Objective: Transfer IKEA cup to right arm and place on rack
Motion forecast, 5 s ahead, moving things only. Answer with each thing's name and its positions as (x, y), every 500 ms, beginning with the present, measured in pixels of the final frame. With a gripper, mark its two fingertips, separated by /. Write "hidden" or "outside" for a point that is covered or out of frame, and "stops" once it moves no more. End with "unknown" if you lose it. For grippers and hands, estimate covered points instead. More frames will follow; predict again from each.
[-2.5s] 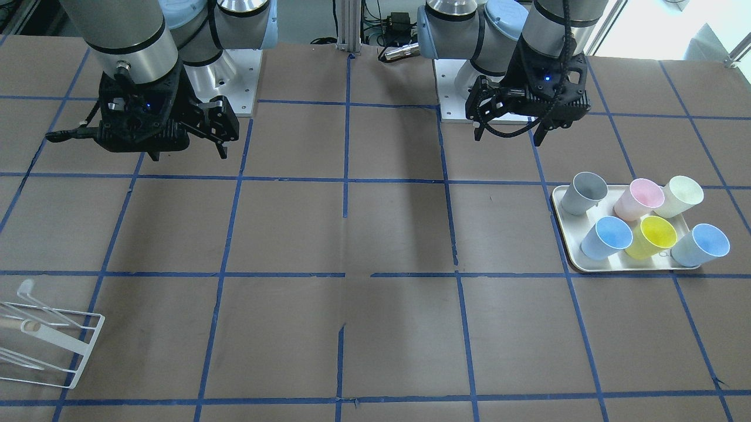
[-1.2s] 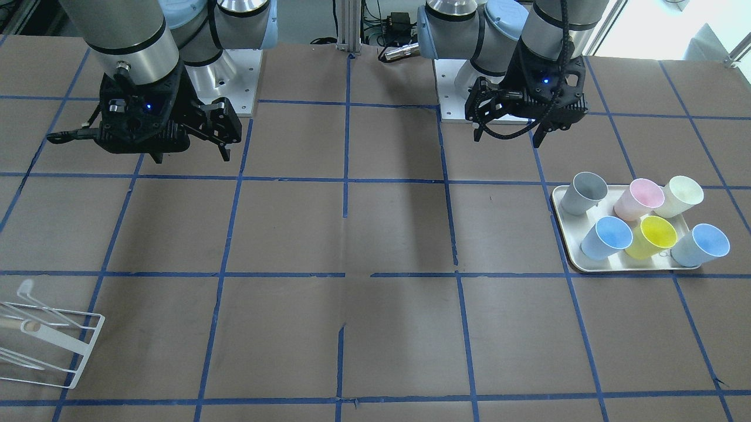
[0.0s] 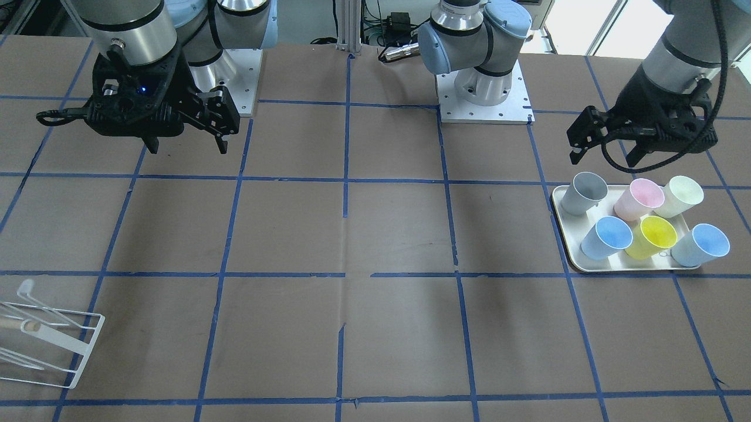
light blue cup: (606, 238) (606, 238) (606, 238) (606, 238) (606, 238) (605, 238) (604, 239) (604, 240) (606, 241) (609, 242) (560, 234)
robot's left gripper: (622, 163)/(571, 161) (668, 191)/(616, 182) (671, 222)/(624, 208) (654, 235)/(617, 221) (646, 240)/(613, 226) (642, 242)/(613, 230) (637, 244)/(610, 232) (629, 244)/(610, 235) (622, 241)/(621, 241) (630, 248)/(629, 248) (581, 237)/(580, 237)
robot's right gripper: (221, 149)/(160, 149) (223, 150)/(162, 150) (223, 152)/(162, 152) (222, 156)/(160, 156) (225, 157)/(163, 157) (207, 162)/(145, 162) (140, 167)/(76, 173) (90, 164)/(38, 178) (130, 131)/(108, 156) (178, 89)/(179, 124) (246, 55)/(253, 96)

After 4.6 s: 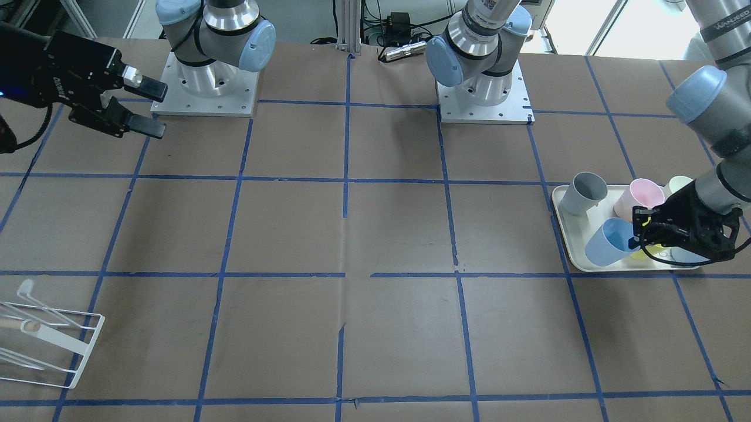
light blue cup: (609, 243) (552, 233) (488, 191) (424, 145) (370, 111) (341, 99) (327, 96) (325, 99) (325, 97) (326, 93) (319, 99)
robot's left gripper: (627, 249)/(626, 248) (571, 233)/(571, 233) (487, 190)/(487, 190) (414, 135)/(414, 135) (376, 106)/(377, 106) (352, 104)/(352, 104) (340, 99)/(341, 99) (338, 102)/(339, 102) (338, 98)/(338, 97) (337, 93)/(337, 93) (339, 92)/(342, 90)
robot's right gripper: (189, 83)/(191, 119) (252, 51)/(260, 94) (266, 47)/(275, 91) (267, 53)/(276, 95) (265, 65)/(275, 103) (259, 80)/(274, 114) (266, 85)/(280, 117) (294, 77)/(302, 110) (296, 79)/(304, 111) stops

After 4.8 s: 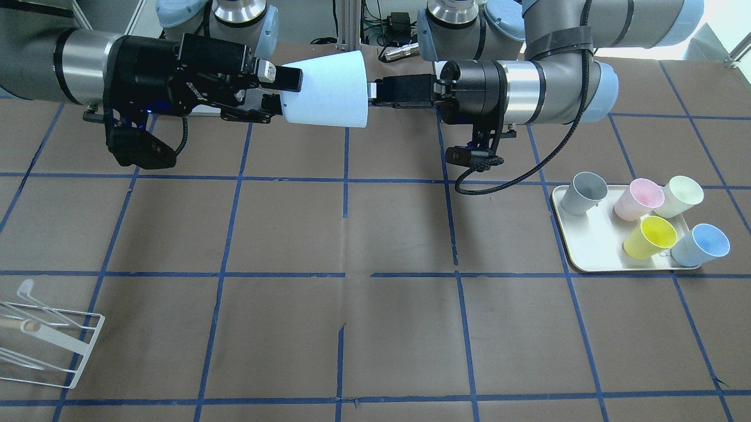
light blue cup: (326, 90) (303, 118) (279, 145) (256, 172) (144, 210) (54, 245) (30, 271) (18, 290) (28, 295) (38, 299) (43, 296)
robot's left gripper: (337, 92)/(338, 91) (362, 101)/(374, 98) (406, 140)/(402, 141) (466, 185)/(439, 189) (526, 186)/(480, 191) (529, 166)/(478, 170) (511, 155)/(459, 156) (532, 163)/(480, 163) (538, 163)/(486, 163) stops
robot's right gripper: (299, 82)/(305, 105) (297, 84)/(303, 108) (291, 114)/(285, 133) (256, 161)/(232, 170) (168, 198)/(130, 201) (49, 242)/outside (16, 275)/outside (20, 278)/outside (31, 275)/outside (39, 277)/outside (41, 266)/outside

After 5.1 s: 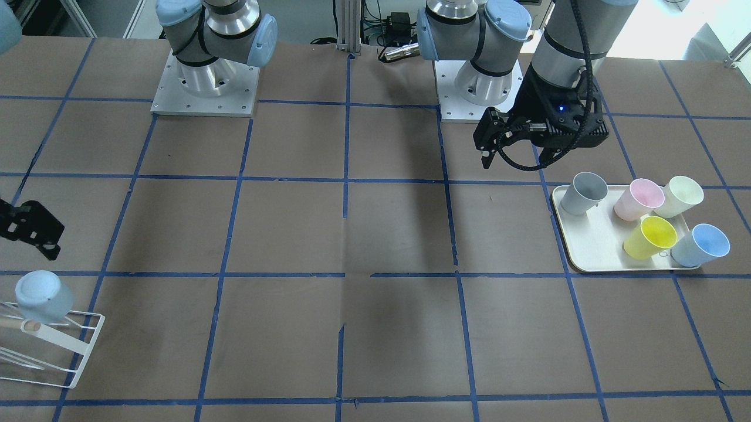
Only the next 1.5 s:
robot's right gripper: (53, 255)/outside (157, 197)/(91, 200) (225, 169)/(162, 170) (231, 165)/(170, 167)

